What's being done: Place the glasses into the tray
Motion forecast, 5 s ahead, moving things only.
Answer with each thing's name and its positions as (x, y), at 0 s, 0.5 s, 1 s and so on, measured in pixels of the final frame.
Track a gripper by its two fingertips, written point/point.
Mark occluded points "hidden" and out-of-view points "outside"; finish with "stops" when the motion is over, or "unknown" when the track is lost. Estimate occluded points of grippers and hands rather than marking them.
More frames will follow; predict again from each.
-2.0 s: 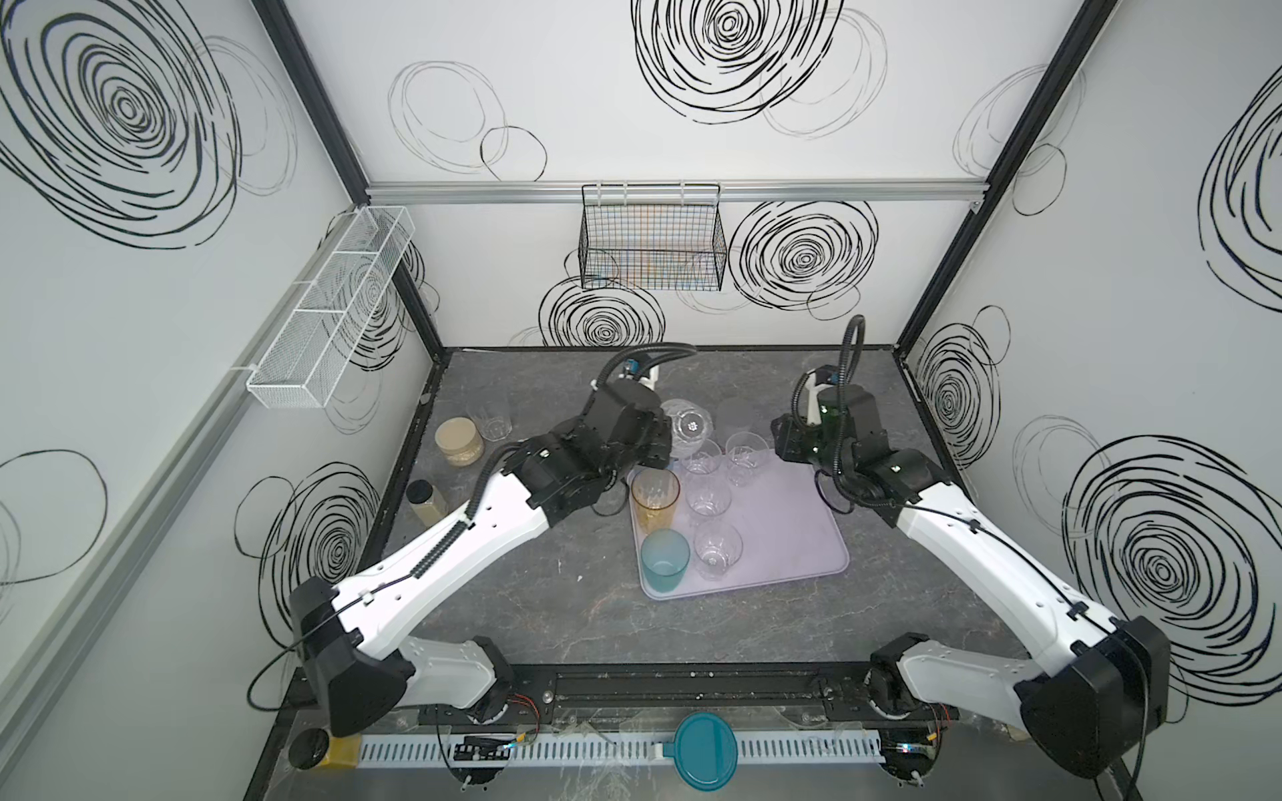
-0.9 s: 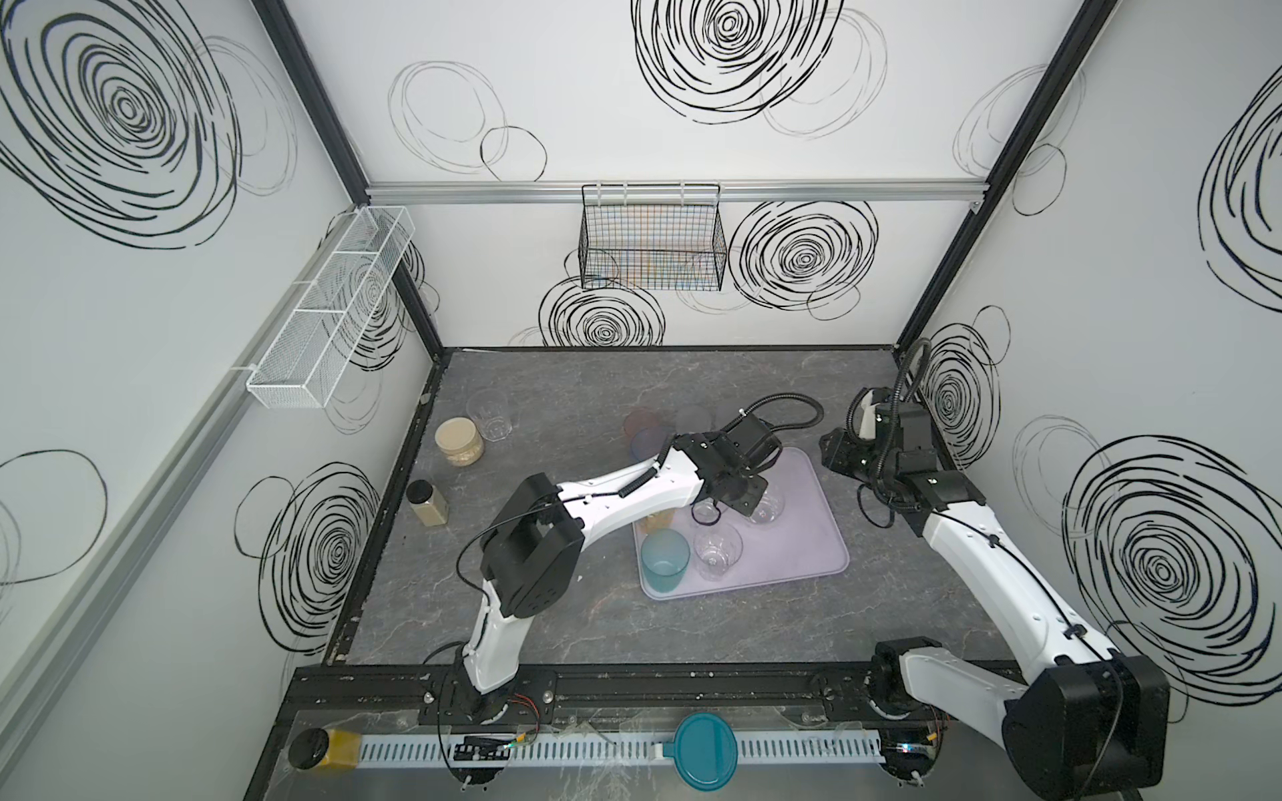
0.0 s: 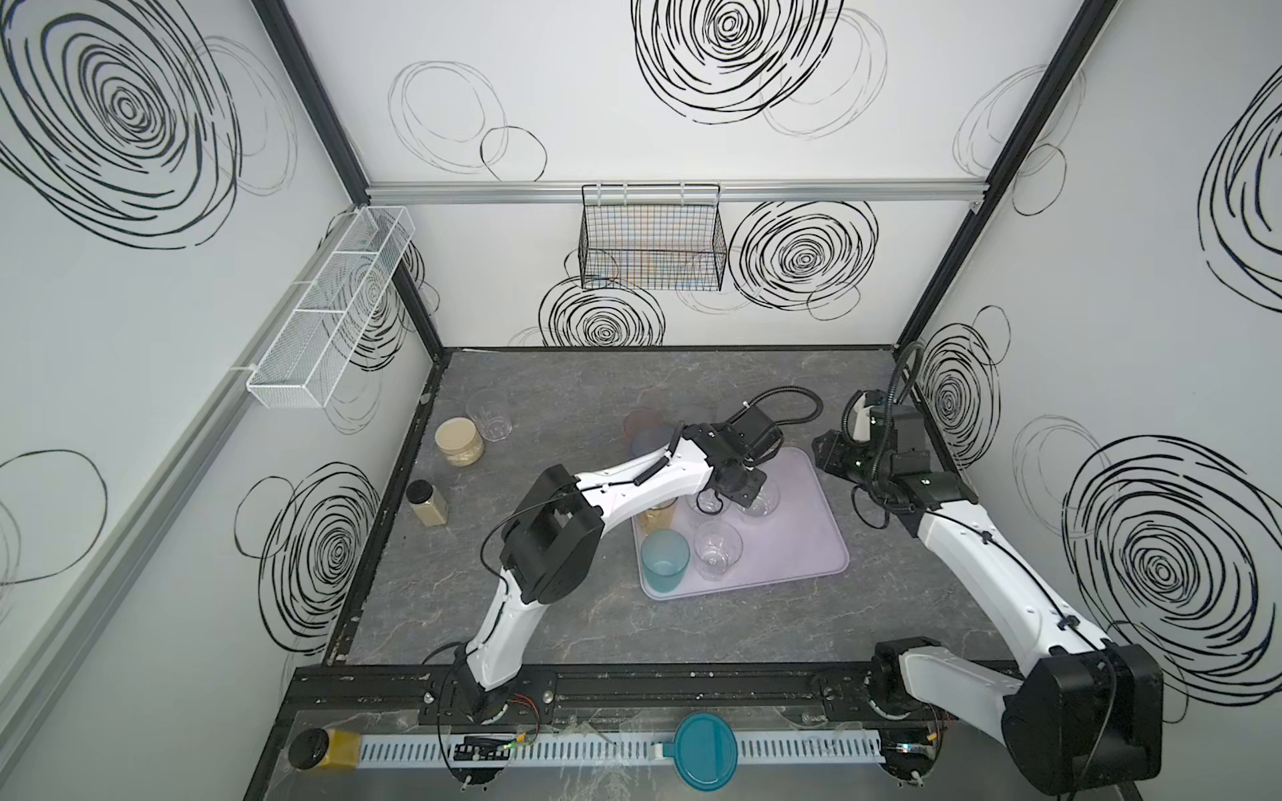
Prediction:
clear faceted glass: (495, 427) (495, 427) (495, 427) (495, 427) (495, 427) (495, 427) (495, 427) (506, 427) (562, 489) (582, 521) (585, 520)
robot's left gripper: (739, 484)/(741, 485) (740, 482)/(743, 484) (742, 473)/(753, 479) (665, 418)/(691, 427) (501, 400)/(533, 389) (502, 389)/(530, 382) (498, 403)/(518, 398) (520, 407)/(522, 406) (592, 461)/(595, 461) (596, 527)/(600, 527) (588, 494)/(607, 494)
robot's right gripper: (809, 443)/(829, 450) (805, 444)/(825, 451) (800, 445)/(820, 452) (770, 443)/(791, 447) (717, 425)/(738, 426) (719, 435)/(740, 436) (719, 436)/(740, 436) (723, 437)/(745, 437) (695, 448)/(716, 446) (634, 455)/(656, 450) (629, 459)/(651, 454)

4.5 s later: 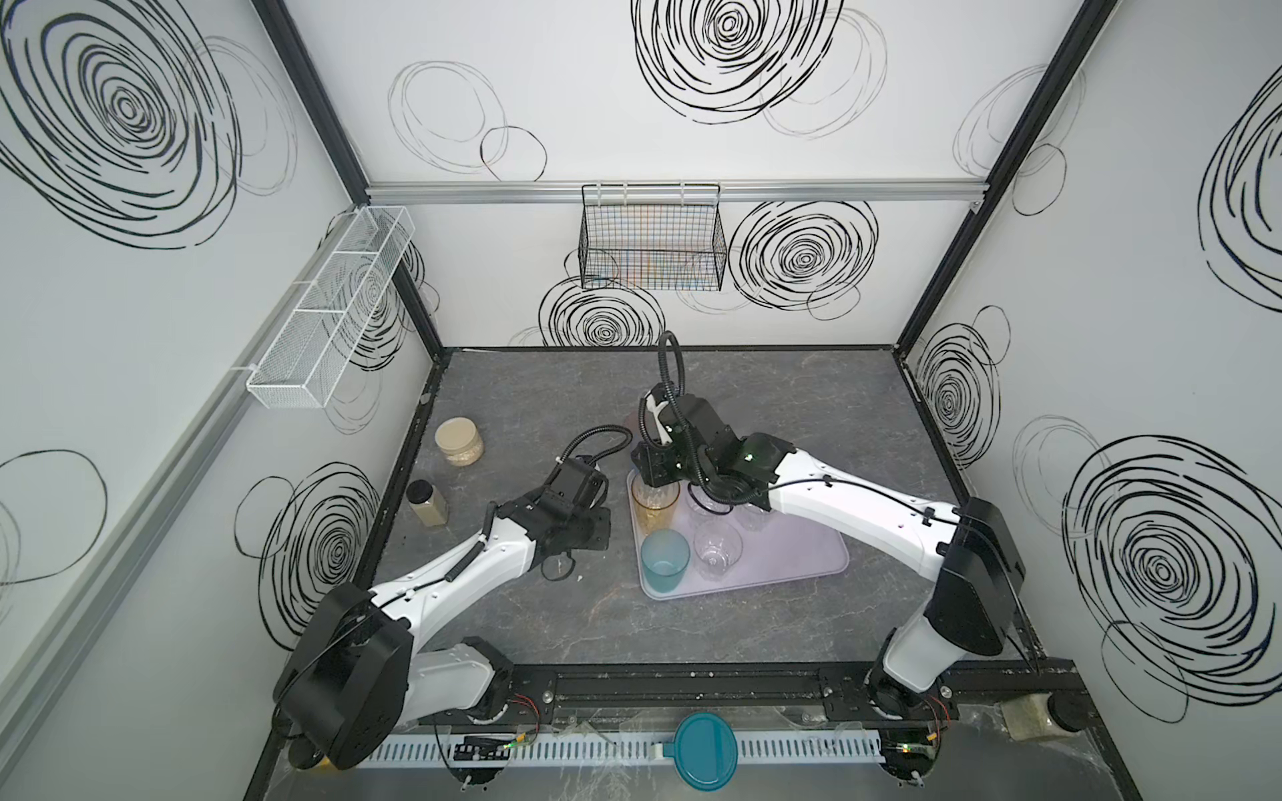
clear faceted glass: (583, 523) (585, 520) (587, 517) (586, 518) (584, 520) (583, 523) (588, 471) (593, 431) hidden hidden (775, 547)
robot's left gripper: (596, 527)/(600, 527) (585, 486)/(604, 486) (494, 487)/(525, 470) (498, 491)/(526, 472) (500, 490)/(528, 471) (488, 490)/(514, 468) (486, 488)/(510, 465) (517, 430)/(549, 417) (570, 458)/(612, 467) (539, 467)/(583, 465) (541, 470)/(585, 468)
robot's right gripper: (632, 457)/(654, 452) (628, 458)/(651, 453) (576, 485)/(599, 472) (571, 495)/(593, 479) (576, 493)/(598, 477) (571, 539)/(590, 522) (566, 529)/(568, 527) (626, 409)/(629, 408) (800, 449)/(803, 449) (787, 542)/(790, 541) (754, 551)/(757, 551)

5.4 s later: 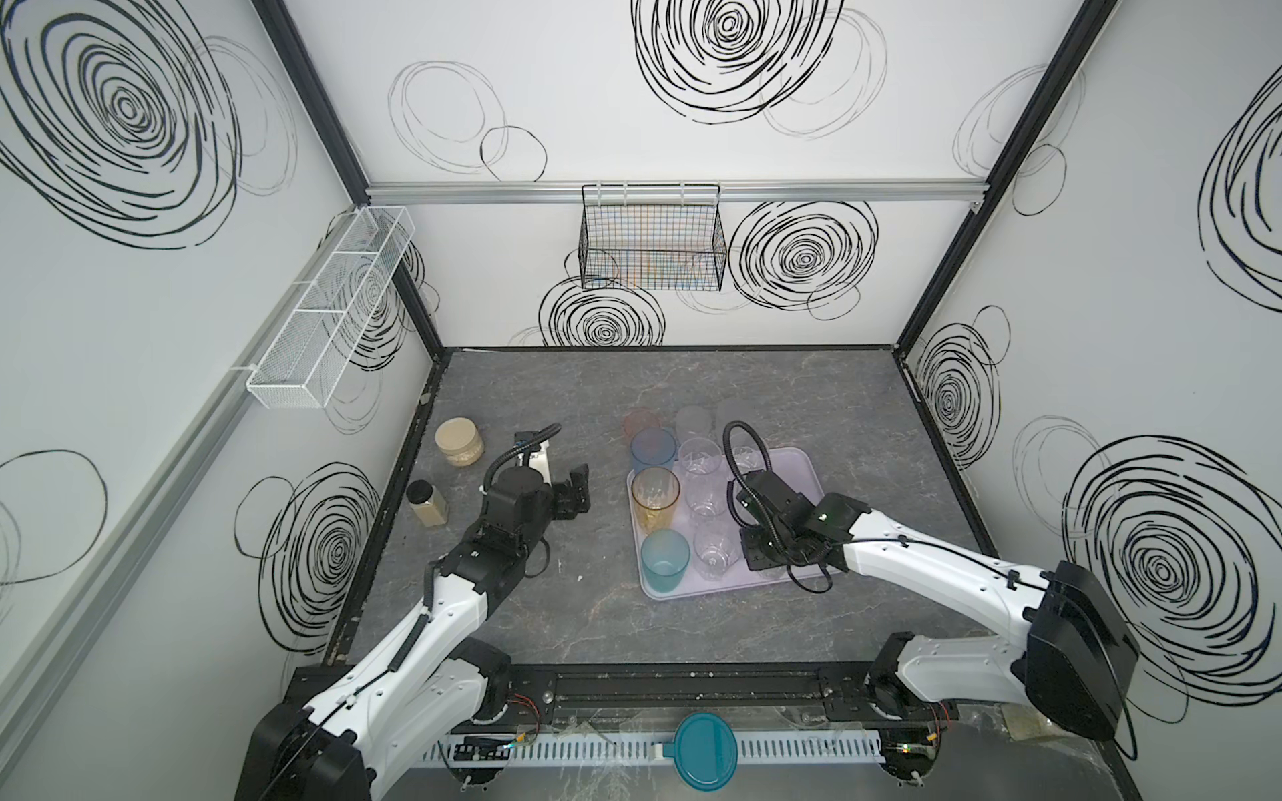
frosted glass: (731, 419) (731, 419) (731, 419) (731, 419) (734, 411) (790, 413) (798, 440) (792, 454) stops
robot's left gripper: (542, 470)/(585, 468) (541, 464)/(585, 461) (559, 459)/(605, 462) (560, 465)/(604, 466) (562, 466)/(605, 467) (563, 468)/(605, 468) (570, 472)/(614, 474) (569, 474)/(612, 476) stops
robot's right gripper: (746, 553)/(755, 551) (730, 478)/(749, 476) (749, 407)/(766, 413) (736, 414)/(750, 419) (745, 412)/(748, 413) (801, 393)/(804, 394) (817, 443)/(820, 443) (803, 452)/(812, 455) (774, 403)/(794, 406) (698, 409)/(718, 411) (692, 419)/(704, 420)

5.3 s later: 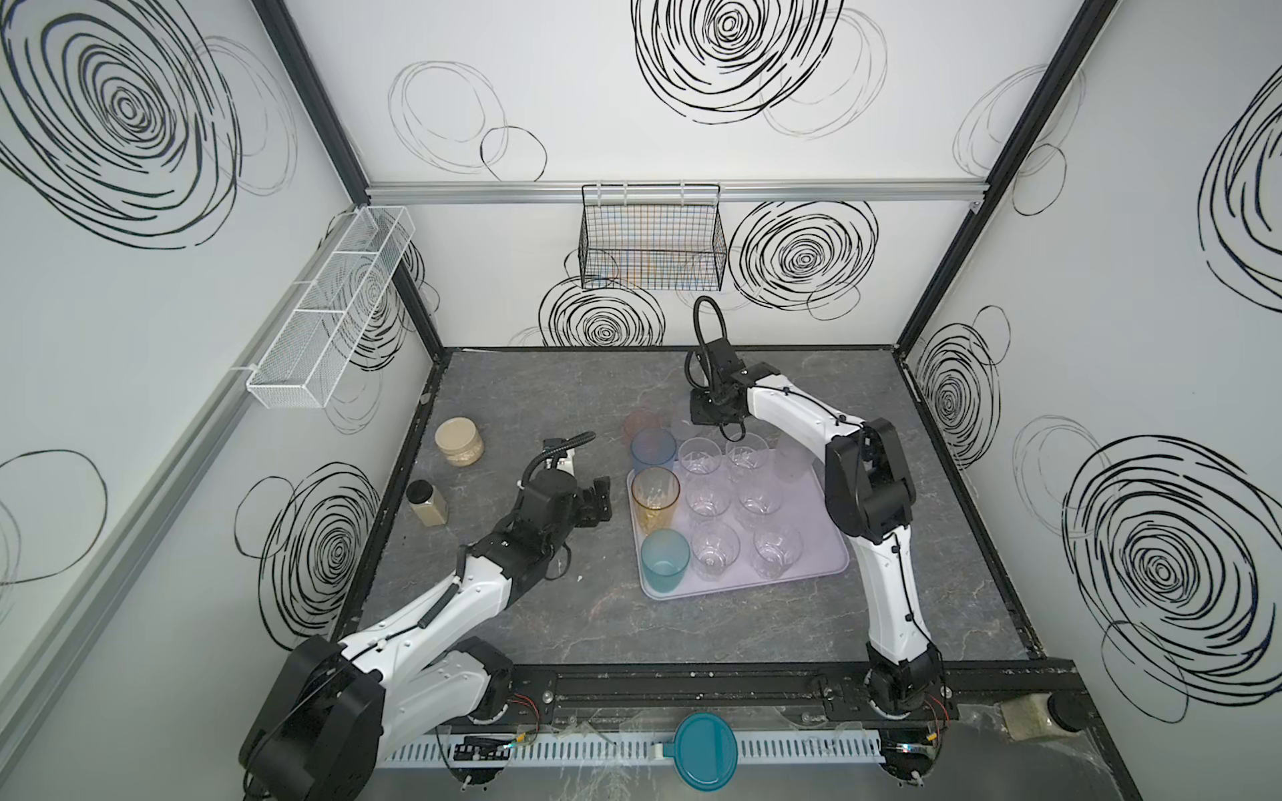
frosted glass: (689, 423) (730, 389) (808, 437) (834, 481) (825, 499) (814, 508) stops
robot's left gripper: (564, 482)/(607, 480) (563, 472)/(608, 472) (637, 474)/(685, 492) (678, 507)/(725, 538) (645, 483)/(693, 506) (572, 447)/(619, 450) (563, 439)/(604, 435) (579, 411)/(612, 405) (604, 425)/(632, 422) (621, 420)/(635, 418) (625, 418)/(626, 418)
robot's right gripper: (698, 416)/(702, 417) (734, 372)/(737, 372) (843, 425)/(847, 425) (847, 488)/(850, 489) (831, 509)/(834, 510) (826, 507)/(838, 511) (821, 494)/(830, 497) (822, 461)/(844, 467) (818, 461)/(841, 467) stops

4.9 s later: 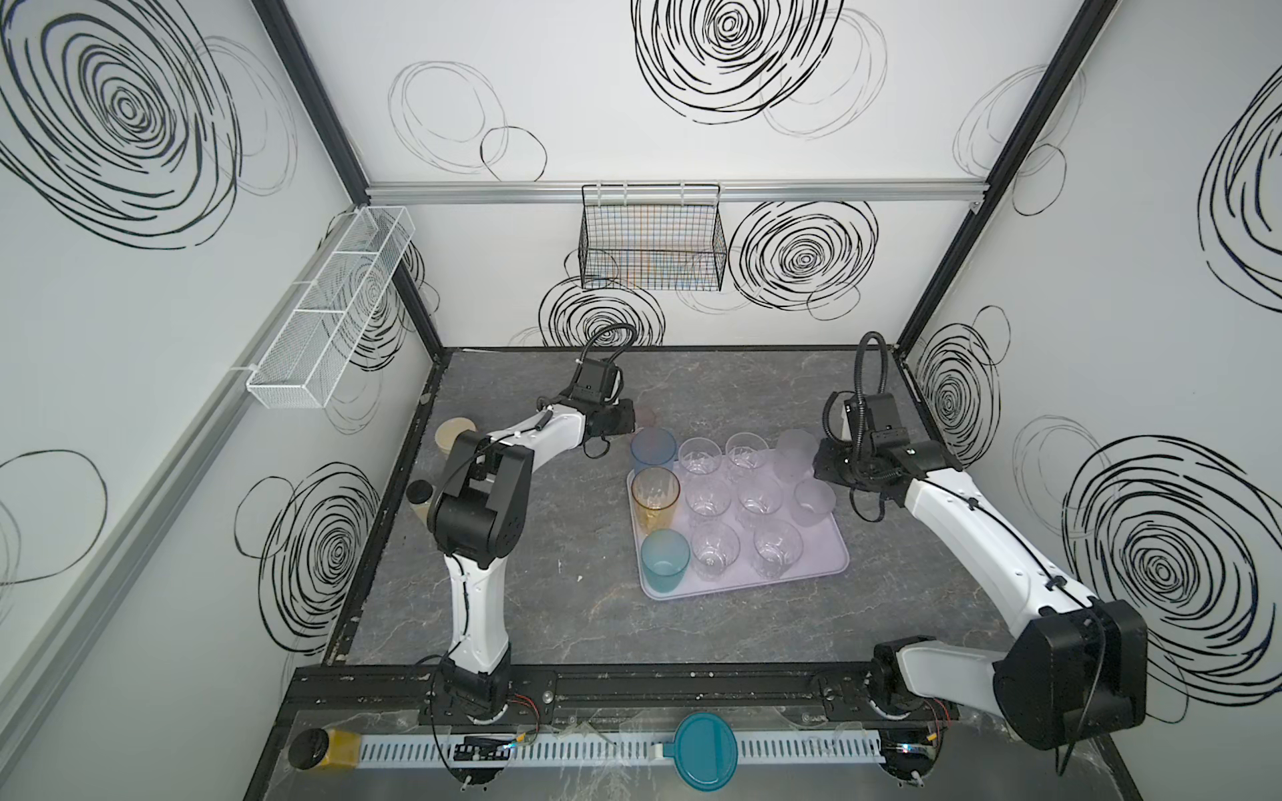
pink glass: (639, 423) (628, 400) (625, 350) (821, 490) (833, 537) stops
robot's left gripper: (624, 419)/(629, 419) (614, 404)/(615, 403) (598, 349)/(600, 349) (807, 469)/(809, 470) (821, 517)/(822, 518) (812, 523)/(813, 525) (812, 520)/(818, 529) (812, 507)/(827, 527) (745, 455)/(781, 488) (502, 441)/(551, 434) (467, 481)/(513, 466)
robot's right gripper: (811, 461)/(834, 467) (808, 464)/(831, 471) (823, 449)/(846, 456) (892, 430)/(912, 446) (884, 434)/(902, 451) (881, 441)/(898, 458) (878, 442)/(896, 459) (874, 443)/(892, 460) (882, 415)/(902, 431) (876, 410)/(902, 423) (883, 455)/(908, 468)

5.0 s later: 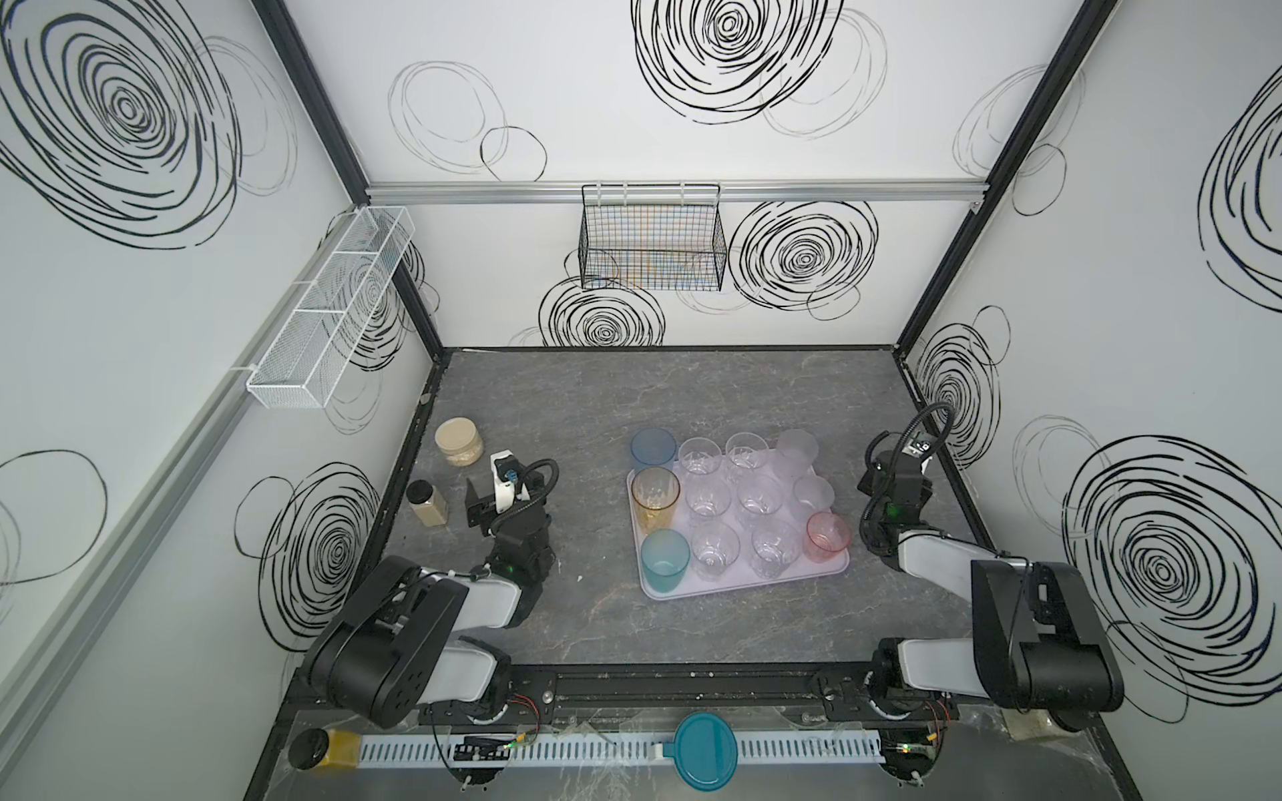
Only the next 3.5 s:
robot's left gripper: (469, 481)/(515, 466) (470, 474)/(518, 459) (473, 466)/(522, 454) (485, 460)/(534, 453) stops
robot's right gripper: (883, 457)/(908, 469) (878, 453)/(905, 464) (859, 447)/(897, 459) (851, 445)/(900, 460) stops

